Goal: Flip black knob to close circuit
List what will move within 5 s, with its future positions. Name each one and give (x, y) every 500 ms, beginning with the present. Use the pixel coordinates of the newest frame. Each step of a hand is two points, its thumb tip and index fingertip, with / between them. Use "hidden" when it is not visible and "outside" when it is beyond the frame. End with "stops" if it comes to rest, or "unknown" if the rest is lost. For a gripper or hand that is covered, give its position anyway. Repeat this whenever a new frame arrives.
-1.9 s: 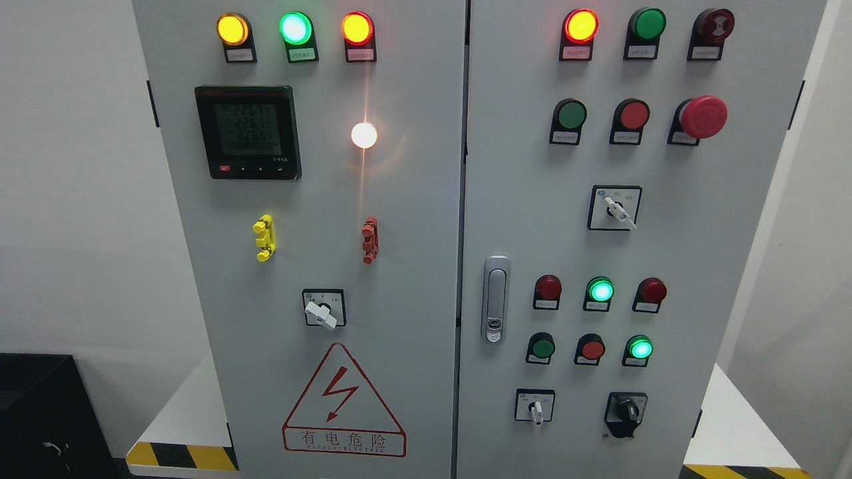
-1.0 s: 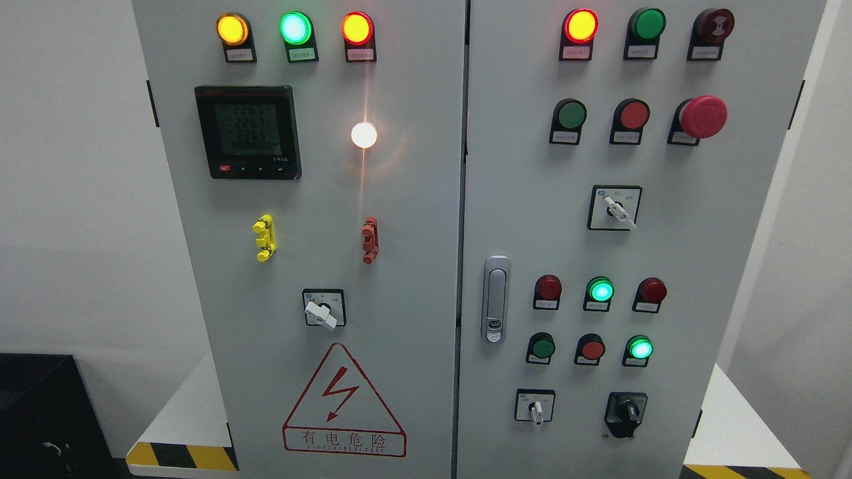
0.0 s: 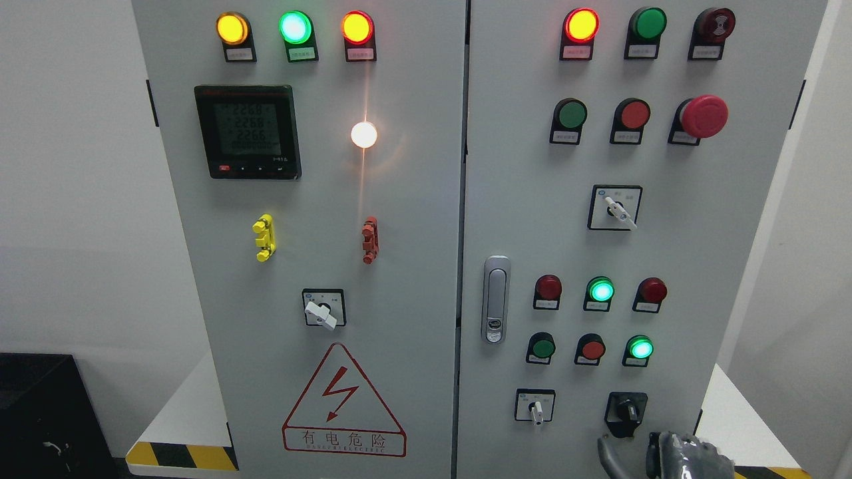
robot hand: (602, 438)/(651, 467) (610, 432)/(659, 464) (614, 432)/(664, 464) (617, 431)/(666, 463) (618, 428)/(668, 461) (621, 427)/(673, 460) (627, 428)/(678, 460) (632, 428)/(682, 460) (635, 428)/(684, 460) (635, 428)/(684, 460) (628, 427)/(678, 460)

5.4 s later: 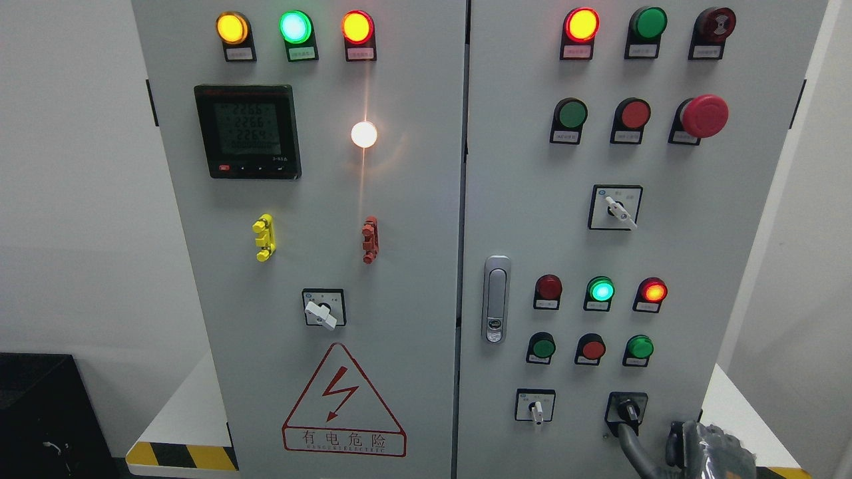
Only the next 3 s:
robot hand: (623, 426)/(672, 460) (611, 432)/(659, 466) (607, 444)/(657, 473) (610, 459)/(653, 478) (616, 461)/(653, 470) (622, 461)/(653, 458) (628, 460)/(654, 446)

